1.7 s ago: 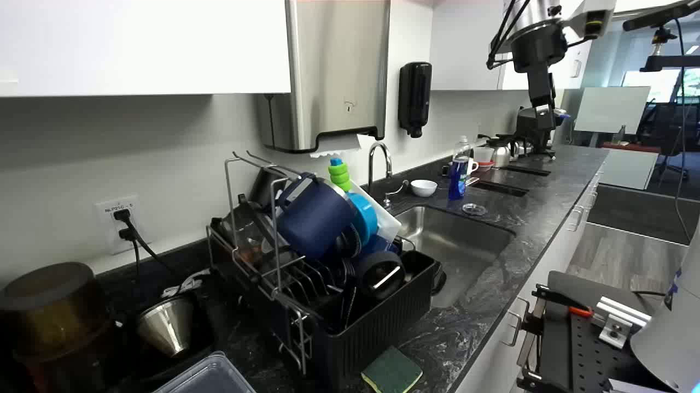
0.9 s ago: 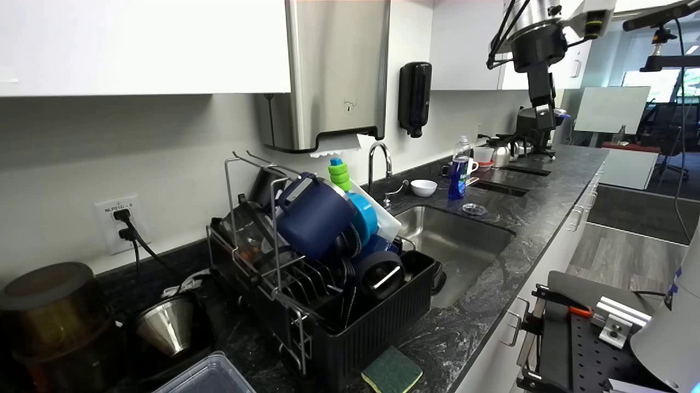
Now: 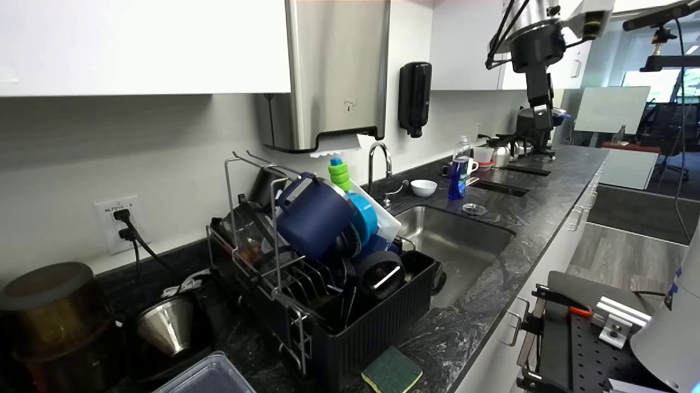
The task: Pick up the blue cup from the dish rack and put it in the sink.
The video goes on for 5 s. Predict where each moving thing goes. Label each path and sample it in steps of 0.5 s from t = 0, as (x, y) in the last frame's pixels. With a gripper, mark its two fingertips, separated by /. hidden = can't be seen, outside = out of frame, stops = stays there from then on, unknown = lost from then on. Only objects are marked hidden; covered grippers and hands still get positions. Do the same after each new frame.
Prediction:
gripper: (544, 131)/(541, 130) (498, 140)/(495, 140) (475, 145)/(486, 146) (453, 147)/(478, 153) (446, 153)/(471, 159) (435, 155)/(464, 165) (404, 176)/(440, 191) (392, 179)/(437, 193) (370, 162)/(411, 176) (361, 177)/(401, 186) (359, 182)/(401, 188)

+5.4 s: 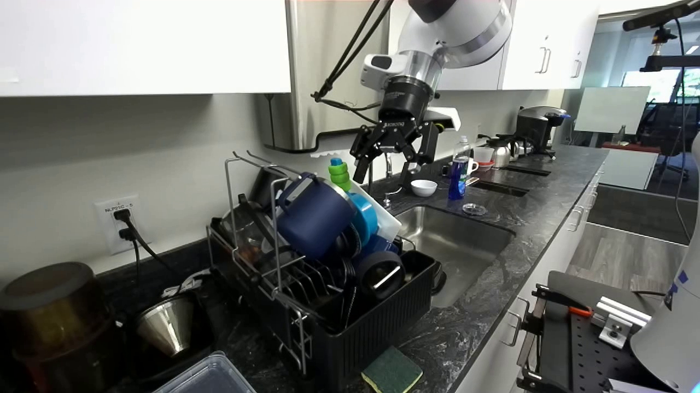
gripper: (359, 182)/(401, 188) (347, 177)/(389, 184) (349, 188)/(393, 196) (346, 195)/(393, 206) (345, 197)/(393, 209) (342, 198)/(385, 211) (332, 194)/(370, 208) (331, 204)/(370, 218) (330, 209)/(370, 223) (329, 212)/(370, 227) (332, 220)/(356, 229)

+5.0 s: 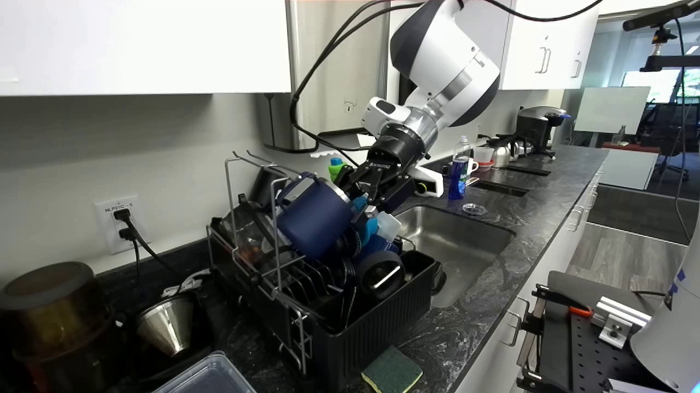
dark blue mug: (314, 217) (313, 220) (313, 219) (313, 218) (317, 214) (327, 204) (344, 194) (367, 183) (391, 171) (407, 167) (421, 166)
gripper: (332, 220)/(356, 229) (341, 225)/(344, 226) (341, 224)/(344, 225) (342, 223)/(345, 224) (343, 223)/(346, 224) (354, 206)/(357, 208) (366, 205)/(369, 207) (399, 210)/(403, 211) (424, 179)/(428, 180) (429, 171)/(432, 172) (433, 169)/(436, 170)

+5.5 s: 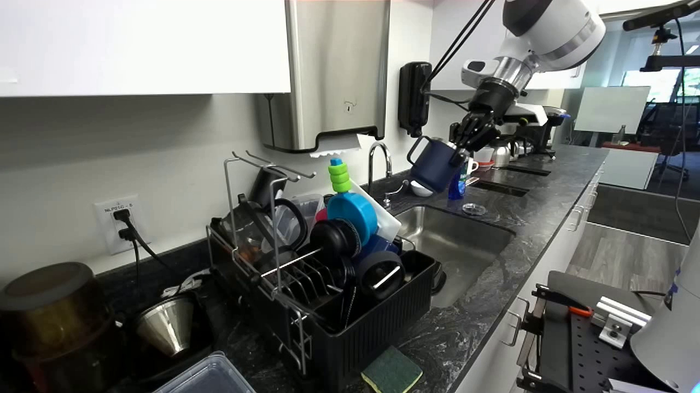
dark blue mug: (435, 165) (443, 167) (450, 171) (453, 177) (454, 180) (454, 180) (453, 180) (451, 187) (450, 205) (451, 218) (450, 225)
gripper: (451, 165)/(452, 166) (457, 166)/(458, 166) (460, 169)/(461, 169) (460, 175)/(461, 175) (460, 179)/(460, 179) (460, 178)/(460, 179) (460, 178)/(460, 179) (455, 182)/(455, 182) (453, 208)/(453, 209) (454, 216)/(453, 216) (451, 225)/(450, 226)

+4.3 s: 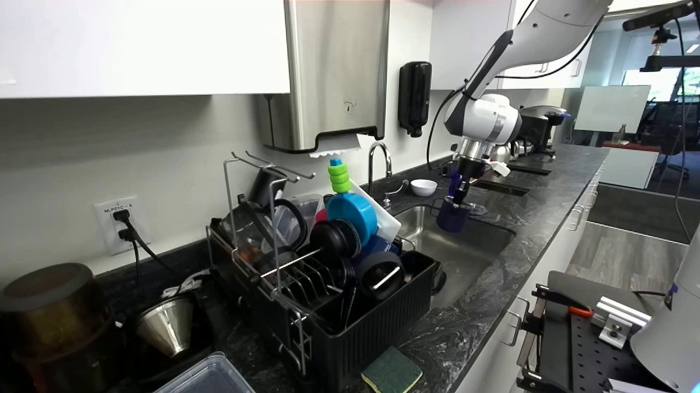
dark blue mug: (452, 215) (450, 222) (450, 227) (450, 232) (449, 237) (447, 240) (444, 241) (441, 244) stops
gripper: (455, 214)/(454, 215) (452, 220)/(451, 220) (450, 228)/(450, 229) (451, 232)/(451, 232) (448, 240)/(448, 241) (449, 243)/(448, 243) (442, 242)/(442, 243) (441, 245)/(440, 246) (442, 249)/(442, 250) (442, 242)/(439, 248) (445, 208)/(439, 218)

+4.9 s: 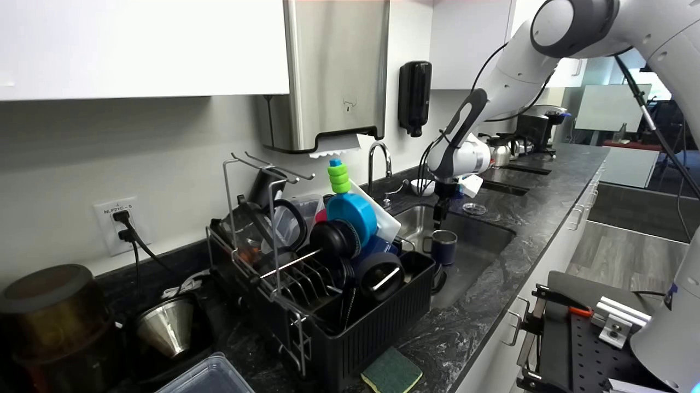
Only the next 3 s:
gripper: (443, 219)/(438, 228) (449, 186)/(442, 195) (461, 167)/(456, 173) (477, 152)/(478, 155) (474, 155)/(477, 159) (474, 160)/(467, 158) (474, 160)/(467, 159)

